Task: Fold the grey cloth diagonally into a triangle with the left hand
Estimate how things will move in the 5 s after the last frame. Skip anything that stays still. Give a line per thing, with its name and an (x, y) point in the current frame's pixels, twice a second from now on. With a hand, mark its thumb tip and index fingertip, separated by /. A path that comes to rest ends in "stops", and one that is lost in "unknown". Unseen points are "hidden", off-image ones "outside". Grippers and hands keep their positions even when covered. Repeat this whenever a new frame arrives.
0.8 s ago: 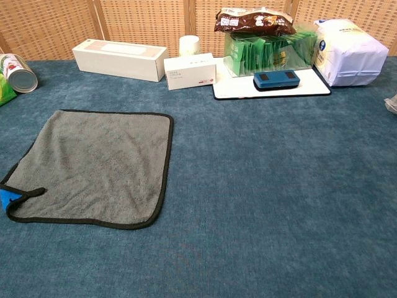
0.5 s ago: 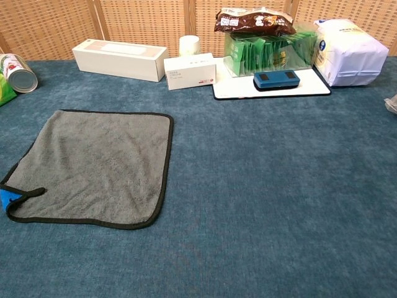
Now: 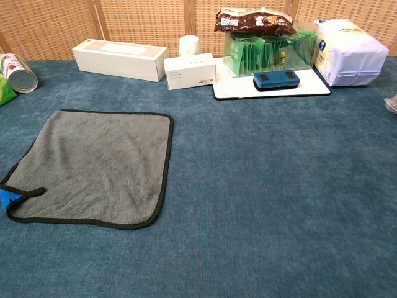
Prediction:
left robot hand: outside (0, 186)/(8, 148) (0, 198)/(21, 166) (0, 205)/(25, 180) (0, 207)/(30, 183) (0, 208)/(35, 184) (1, 208)/(36, 188) (0, 203)/(19, 193) (0, 199)/(4, 193) (0, 198)/(1, 192) (3, 191)/(4, 184)

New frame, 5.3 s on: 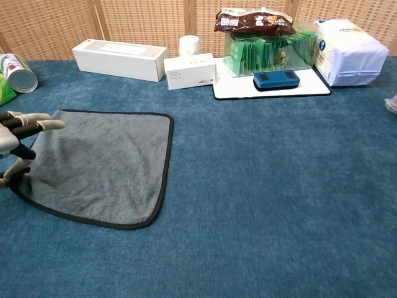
grey and blue cloth: (99, 166) (102, 163) (105, 160) (109, 157) (113, 153) (118, 149) (122, 147) (125, 146) stops
left robot hand: (6, 184)/(7, 177) (17, 161)/(19, 153) (38, 140)/(40, 132) (59, 123)/(60, 116) (82, 114)/(84, 107) (108, 108)/(110, 101) (127, 108)/(129, 102) (135, 109)/(136, 102) (138, 110)/(165, 78) (133, 105)/(175, 51) (106, 96)/(145, 31)

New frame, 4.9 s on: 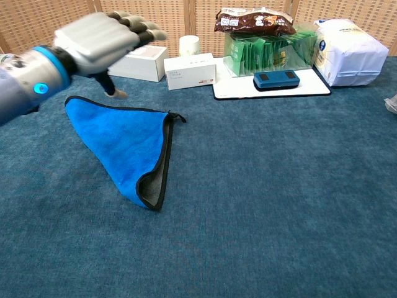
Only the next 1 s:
left robot hand: (125, 96)/(166, 36) (30, 93)/(60, 10) outside

